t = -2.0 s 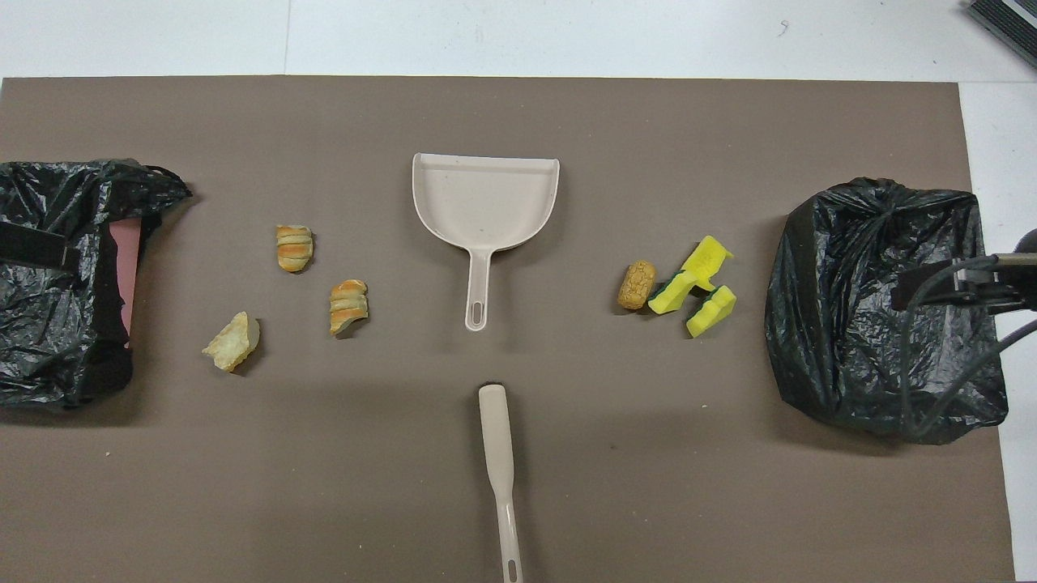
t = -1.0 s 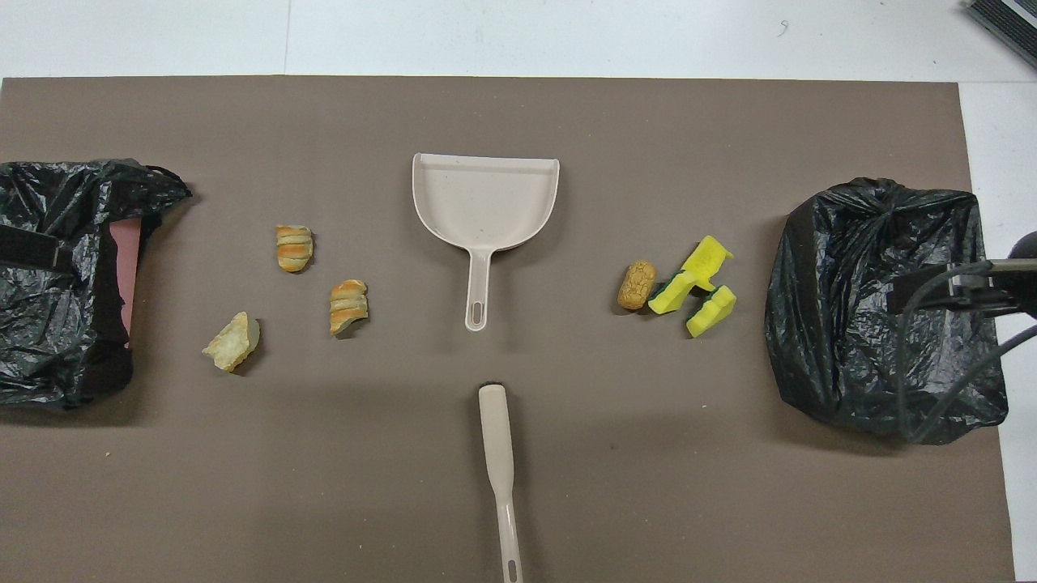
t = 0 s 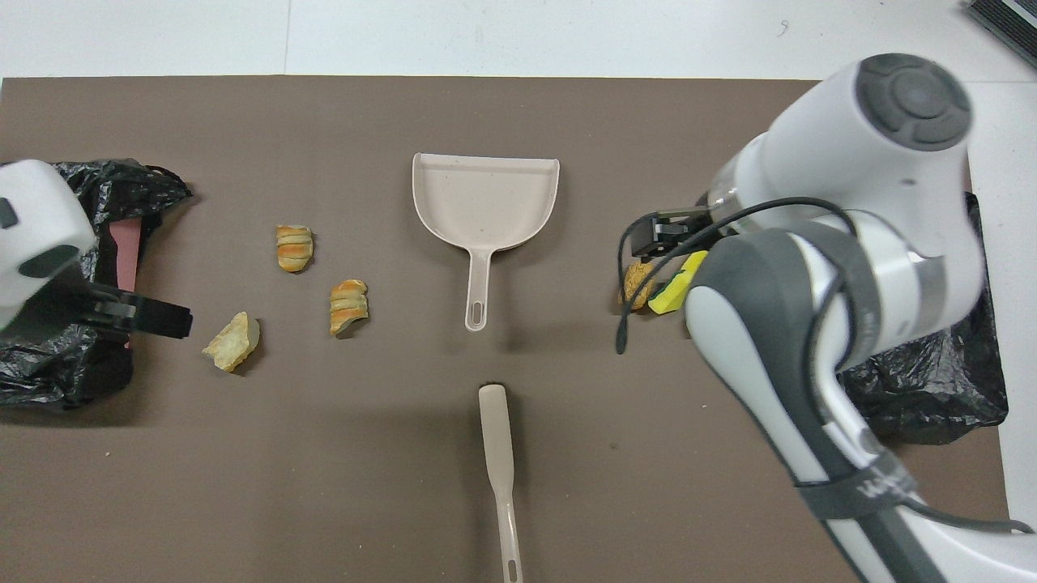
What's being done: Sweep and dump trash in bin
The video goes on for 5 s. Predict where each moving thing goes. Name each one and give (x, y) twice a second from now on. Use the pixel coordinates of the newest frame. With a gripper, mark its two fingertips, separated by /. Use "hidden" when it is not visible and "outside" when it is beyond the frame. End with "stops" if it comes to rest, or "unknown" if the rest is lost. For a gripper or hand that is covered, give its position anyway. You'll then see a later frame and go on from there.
beige dustpan: (484, 214) (484, 214) (484, 214) (485, 215) (498, 215) (530, 209) (556, 217) (560, 251) (533, 298) (492, 318) (488, 322)
beige hand brush: (501, 479) (501, 479) (501, 479) (501, 479) (501, 479) (490, 469) (477, 456) (378, 413) (259, 401) (206, 419) (209, 441)
robot's left gripper: (176, 321)/(90, 306) (356, 421)/(275, 409) (476, 499)/(403, 492) (526, 527)/(462, 526) (521, 536)/(467, 536) (509, 538)/(487, 538) (503, 531)/(485, 532) (384, 455)/(364, 460) (267, 431)/(247, 441) (233, 476)/(214, 489) (254, 472)/(238, 485)
robot's right gripper: (720, 253)/(649, 255) (589, 259)/(525, 248) (515, 274)/(458, 260) (506, 288)/(474, 281) (518, 265)/(495, 266) (594, 253)/(573, 262) (632, 242)/(619, 260) (650, 242)/(646, 264) (607, 277)/(609, 298) (572, 296)/(575, 317) (571, 297)/(573, 318)

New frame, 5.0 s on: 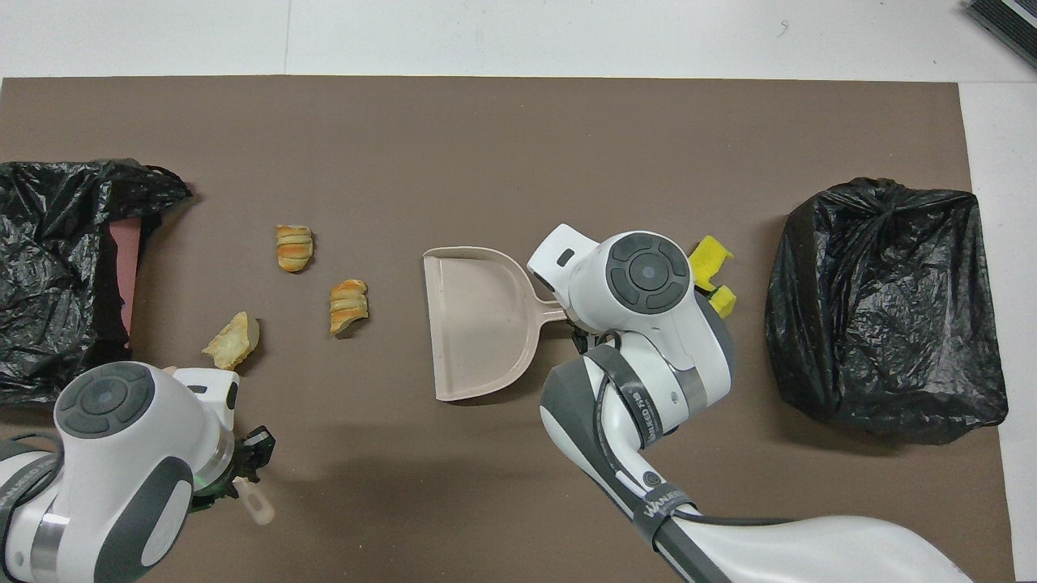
beige hand brush: (207, 444) (242, 385) (309, 375) (371, 380) (392, 361) (303, 308) (225, 274) (273, 288) (361, 319) (409, 343) (371, 358)
small striped pastry: (293, 248) (293, 248) (293, 248) (293, 248) (293, 248) (293, 248) (293, 248) (329, 262) (382, 283) hidden (434, 297)
striped croissant piece: (348, 306) (348, 306) (375, 306) (428, 307) (488, 299) (488, 301) (488, 301) (488, 301) (488, 301) (488, 301) (500, 302)
pale pastry piece: (233, 342) (249, 318) (331, 297) (398, 298) (456, 287) (459, 285) (459, 285) (459, 285) (460, 285) (462, 285) (473, 284)
robot's left gripper: (252, 474)/(235, 488) (286, 413)/(272, 426) (333, 417)/(315, 423) (387, 432)/(370, 433) (425, 417)/(407, 419) (292, 363)/(273, 364) (211, 321)/(193, 319) (261, 333)/(245, 330) (366, 388)/(350, 385) (409, 402)/(392, 399) (369, 422)/(351, 421)

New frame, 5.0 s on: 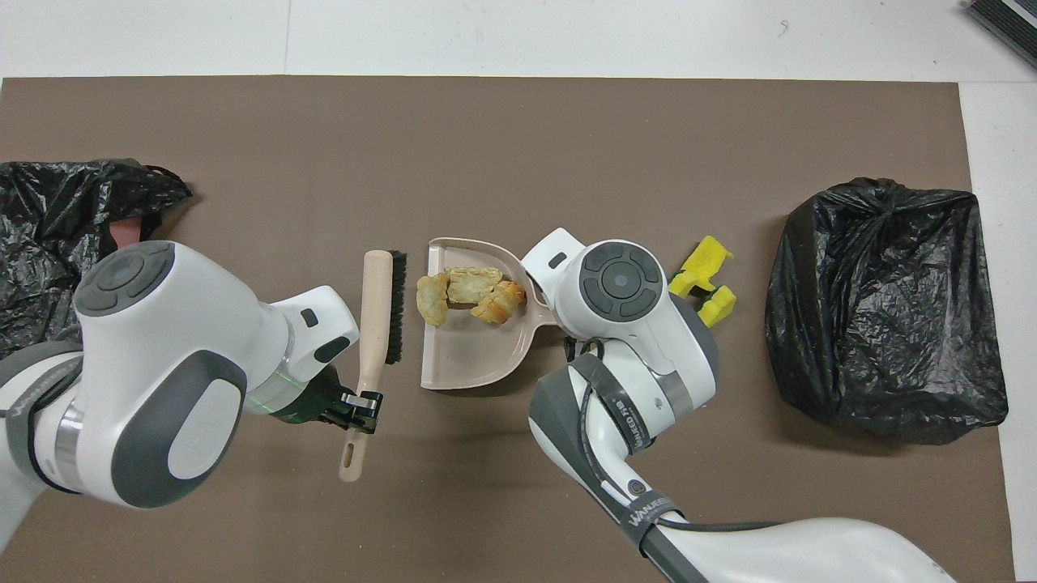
beige dustpan: (483, 313) (508, 292) (530, 278) (591, 266) (585, 266) (562, 276) (546, 290) (529, 294) (516, 296) (517, 295) (536, 287)
beige hand brush: (371, 356) (370, 385) (444, 458) (460, 482) (409, 393) (379, 335) (367, 321) (385, 332) (426, 355) (449, 370) (433, 384)
small striped pastry: (433, 298) (455, 276) (450, 263) (453, 276) (454, 277) (454, 277) (454, 277) (458, 281) (472, 294) (494, 307) (511, 303)
striped croissant piece: (499, 303) (521, 282) (546, 267) (607, 252) (601, 251) (575, 260) (558, 273) (542, 282) (529, 286) (539, 306) (561, 300)
pale pastry piece: (472, 285) (497, 263) (518, 246) (575, 233) (570, 233) (543, 242) (528, 257) (514, 263) (503, 267) (519, 269) (541, 260)
robot's left gripper: (370, 422)/(352, 420) (380, 450)/(361, 451) (458, 526)/(439, 526) (473, 546)/(454, 548) (428, 449)/(410, 452) (390, 384)/(373, 386) (371, 375)/(354, 375) (387, 384)/(370, 383) (426, 410)/(409, 407) (449, 425)/(432, 422) (429, 437)/(410, 436)
robot's right gripper: (573, 303)/(572, 324) (596, 287)/(594, 308) (617, 273)/(614, 295) (695, 253)/(695, 276) (687, 252)/(687, 276) (652, 253)/(654, 275) (632, 267)/(634, 288) (610, 279)/(610, 301) (599, 287)/(598, 309) (602, 287)/(601, 308) (627, 275)/(627, 297)

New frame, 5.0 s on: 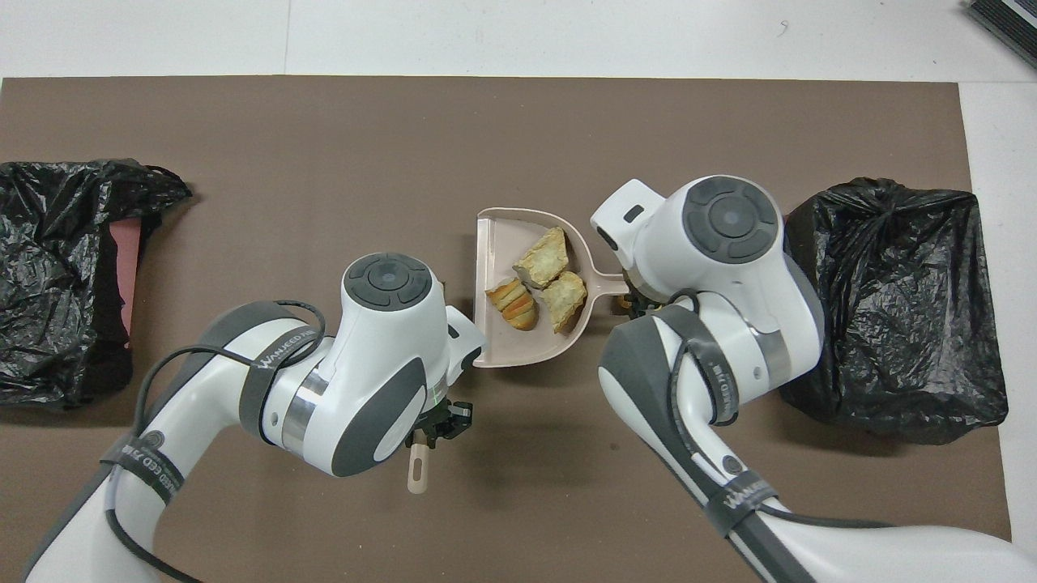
beige dustpan: (538, 287) (602, 281) (704, 280) (841, 276) (950, 276) (980, 296) (1008, 316) (964, 298) (874, 264) (771, 229) (676, 209)
beige hand brush: (431, 385) (460, 455) (472, 495) stops
small striped pastry: (512, 303) (574, 299) (674, 299) (803, 294) (889, 294) (869, 315) (860, 330) (860, 330) (860, 330) (860, 330) hidden
striped croissant piece: (564, 300) (629, 290) (730, 288) (865, 284) (951, 291) (914, 321) (890, 351) hidden (890, 351) (890, 351) hidden
pale pastry piece: (543, 259) (602, 249) (700, 246) (833, 238) (920, 238) (891, 262) (877, 272) (877, 272) hidden (877, 272) hidden
robot's left gripper: (430, 438)/(411, 437) (476, 510)/(457, 511) (487, 564)/(469, 565) (486, 565)/(468, 567) (503, 546)/(461, 548) (461, 401)/(393, 401) (331, 281)/(252, 270) (157, 258)/(63, 238) (148, 258)/(54, 238) (138, 258)/(43, 239) (134, 258)/(39, 240)
robot's right gripper: (632, 273)/(632, 295) (701, 255)/(704, 278) (805, 248)/(810, 272) (953, 242)/(958, 267) outside outside outside outside (1007, 278)/(1000, 305) (874, 269)/(858, 288) (734, 278)/(711, 286)

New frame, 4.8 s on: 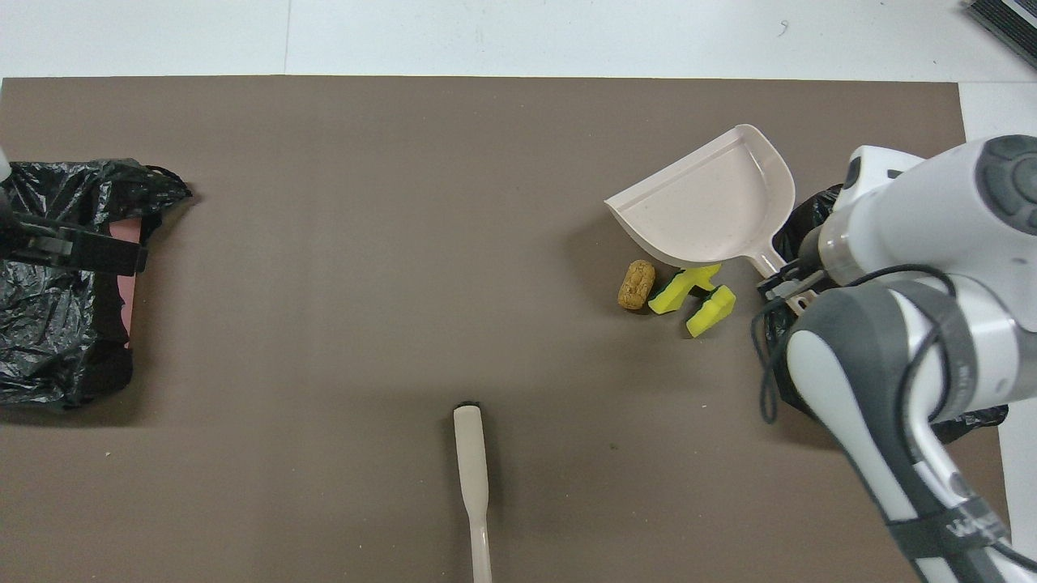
beige dustpan: (715, 206) (603, 217) (507, 221) (477, 223) stops
robot's left gripper: (135, 258)/(39, 240) (134, 258)/(39, 240) (134, 258)/(39, 240) (134, 258)/(39, 240) (134, 258)/(39, 240) (134, 258)/(39, 240) (166, 272)/(72, 249) (368, 280)/(288, 262) (466, 288)/(400, 274) (482, 310)/(424, 297) (481, 320)/(423, 307)
robot's right gripper: (787, 274)/(766, 286) (627, 286)/(603, 288) (489, 303)/(468, 301) (484, 292)/(437, 287) (535, 286)/(466, 286) (697, 229)/(621, 242) (705, 289)/(632, 304) (634, 396)/(563, 410) (538, 476)/(471, 484) (502, 515)/(439, 521) (493, 515)/(452, 518)

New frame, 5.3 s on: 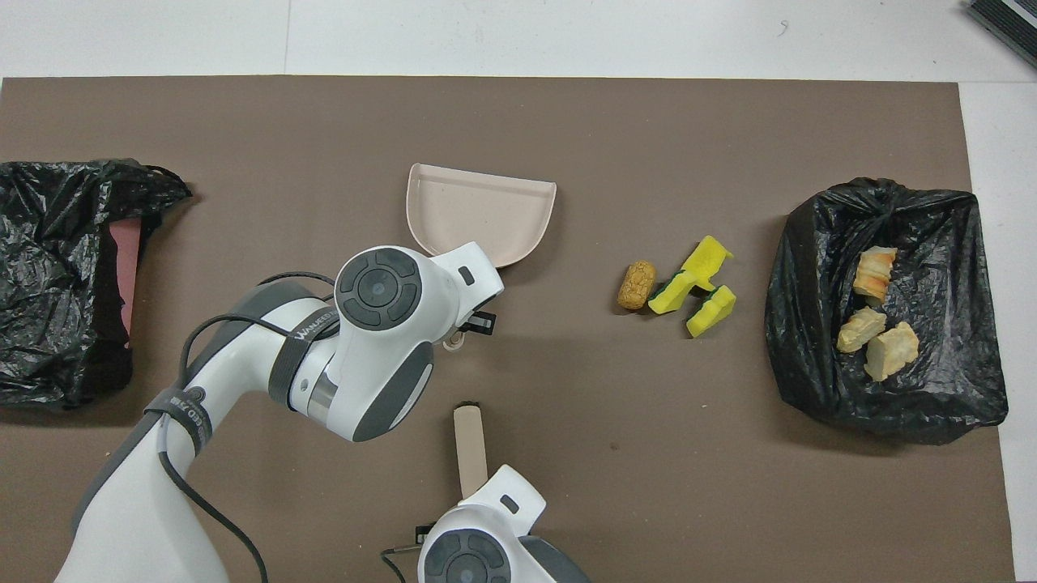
beige dustpan: (478, 223) (480, 216) (469, 207) (439, 228) (427, 275) (423, 301) (424, 306) (425, 308) stops
beige hand brush: (475, 497) (478, 497) (536, 465) (638, 405) (724, 354) (757, 334) (757, 331) (735, 331) (685, 336) (600, 348) (544, 363)
brown oval nugget: (637, 285) (637, 285) (637, 285) (637, 285) (637, 285) (637, 285) (637, 285) (632, 285) (611, 285) (543, 287) (489, 298)
yellow sponge piece: (707, 259) (707, 259) (707, 259) (707, 259) (707, 259) (707, 259) (702, 259) (687, 259) (646, 258) (577, 267) (520, 282)
yellow sponge piece: (671, 293) (671, 293) (671, 293) (673, 293) (679, 293) (665, 295) (664, 296) (658, 299) (633, 307) (558, 320) (502, 335)
yellow sponge piece: (710, 311) (710, 311) (710, 311) (710, 311) (710, 311) (710, 311) (708, 313) (697, 317) (658, 322) (581, 331) (525, 345)
robot's left gripper: (474, 320)/(429, 310) (463, 303)/(443, 299) (444, 290)/(424, 283) (361, 302)/(347, 286) (326, 308)/(321, 287) (317, 316)/(315, 295) (318, 321)/(317, 299) (318, 322)/(318, 300) (322, 325)/(321, 304) (323, 333)/(321, 312) (325, 335)/(322, 314)
robot's right gripper: (496, 523)/(457, 525) (489, 528)/(472, 529) (545, 504)/(527, 503) (649, 431)/(630, 430) (745, 374)/(726, 374) (769, 360)/(750, 360) (776, 354)/(759, 355) (747, 353)/(731, 354) (694, 358)/(678, 359) (613, 369)/(598, 370) (553, 387)/(538, 388)

